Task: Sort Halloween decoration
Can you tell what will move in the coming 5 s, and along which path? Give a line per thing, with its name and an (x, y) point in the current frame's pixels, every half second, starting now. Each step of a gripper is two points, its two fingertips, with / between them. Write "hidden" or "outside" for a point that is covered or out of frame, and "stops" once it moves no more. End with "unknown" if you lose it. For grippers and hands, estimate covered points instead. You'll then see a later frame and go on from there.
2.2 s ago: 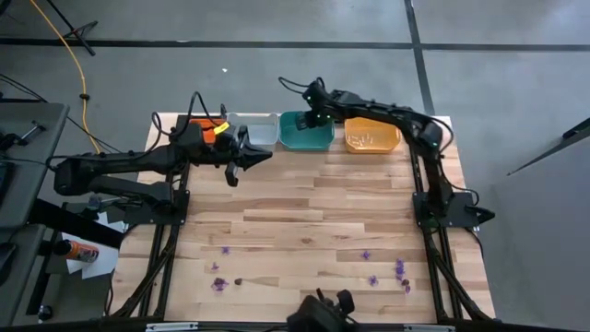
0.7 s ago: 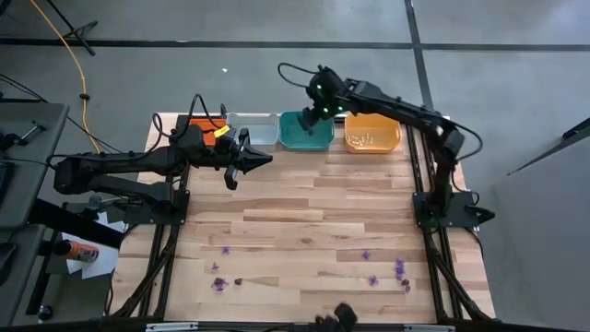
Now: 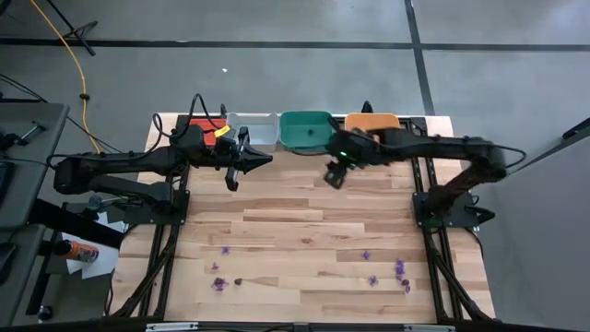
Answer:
robot's left gripper: (272, 159)/(272, 159) (273, 160)/(273, 160) (273, 156)/(273, 156) (273, 154)/(273, 154) (273, 154)/(273, 154) (273, 149)/(273, 149) (273, 149)/(273, 149) (272, 166)/(272, 168) (231, 252)/(230, 259) (232, 276)/(230, 287) (236, 275)/(234, 288)
robot's right gripper: (329, 166)/(335, 156) (325, 169)/(328, 159) (325, 165)/(325, 163) (325, 161)/(325, 161) (325, 160)/(325, 160) (325, 159)/(325, 159) (325, 159)/(325, 159) (325, 160)/(325, 160) stops

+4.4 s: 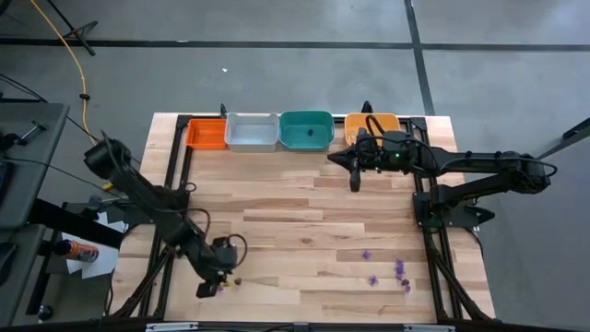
small dark ornament: (238, 281) hidden hidden hidden hidden hidden hidden (297, 158) (298, 142) (294, 172) (267, 204)
robot's left gripper: (230, 275)/(228, 285) (236, 275)/(233, 289) (239, 273)/(237, 287) (238, 267)/(238, 280) (236, 267)/(235, 276) (237, 269)/(236, 272) (246, 245)/(246, 248) (294, 171)/(294, 174) (295, 139)/(296, 142) stops

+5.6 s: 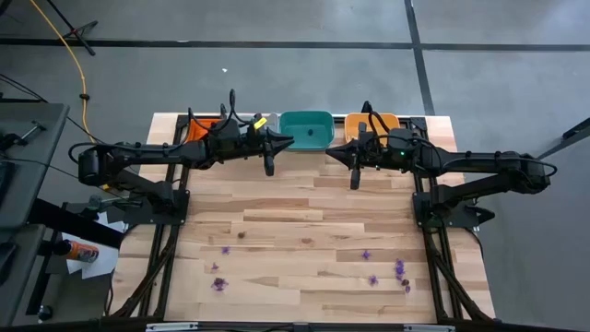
small dark ornament: (242, 235) hidden hidden hidden hidden hidden hidden (287, 154) (287, 148) (292, 138) (301, 125)
robot's left gripper: (293, 138)/(294, 140) (280, 174)/(281, 178) (242, 234)/(242, 245) (240, 231)/(241, 243) (240, 232)/(241, 244) (240, 235)/(240, 241) (239, 239)/(239, 242) (275, 188)/(276, 192) (287, 142)/(288, 146) (287, 142)/(288, 146) (300, 114)/(302, 117)

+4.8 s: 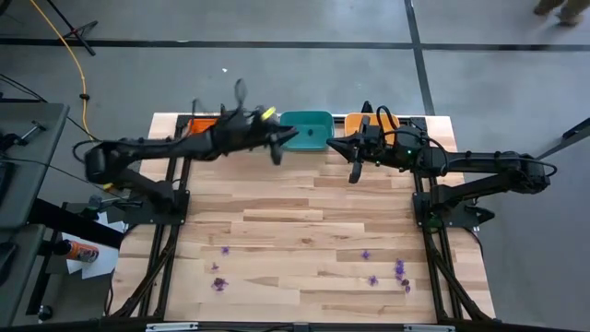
robot's left gripper: (296, 127)/(297, 130) (297, 120)/(299, 122) (294, 128)/(297, 130) (293, 123)/(300, 129) (298, 120)/(302, 128) (273, 159)/(273, 163) (267, 162)/(267, 163) stops
robot's right gripper: (327, 141)/(327, 141) (327, 144)/(327, 144) (327, 146)/(327, 146) (327, 146)/(327, 146) (327, 147)/(327, 147) (326, 155)/(326, 155) (326, 155)/(326, 155) (328, 157)/(328, 157) (373, 239)/(373, 239) (407, 273)/(412, 270) (401, 286)/(411, 281)

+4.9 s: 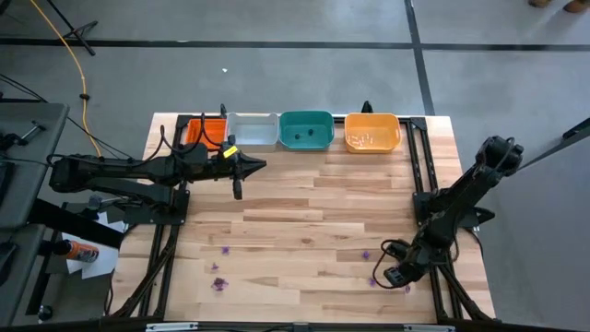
robot's right gripper: (399, 286)/(410, 281) (401, 287)/(411, 282) (405, 285)/(409, 283) (405, 286)/(408, 285) (393, 267)/(395, 265) (350, 214)/(351, 211) (305, 163)/(306, 160) (302, 131)/(304, 129) (304, 128)/(308, 127) (302, 131)/(310, 129) (311, 142)/(318, 136)

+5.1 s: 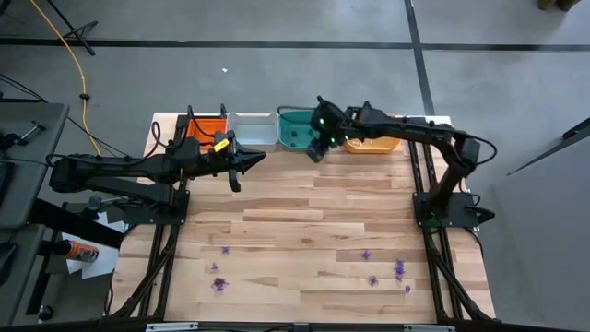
purple toy spider: (366, 255) (366, 255) (366, 255) (366, 255) (366, 255) hidden hidden hidden (337, 154) (319, 140) (291, 138)
robot's left gripper: (266, 154)/(266, 155) (266, 155)/(266, 155) (266, 155)/(266, 156) (266, 156)/(266, 156) (266, 156)/(266, 157) (266, 158)/(267, 159) (266, 160)/(266, 160) (266, 160)/(266, 160) (266, 153)/(266, 154) (268, 147)/(268, 148) (280, 144)/(282, 152)
robot's right gripper: (313, 148)/(319, 141) (349, 195)/(356, 190) (362, 235)/(370, 233) (362, 252)/(369, 249) (370, 259)/(380, 258) (364, 254)/(375, 254) (370, 253)/(373, 252) (357, 224)/(358, 224) (337, 138)/(337, 138) (323, 138)/(323, 138) (292, 138)/(292, 138)

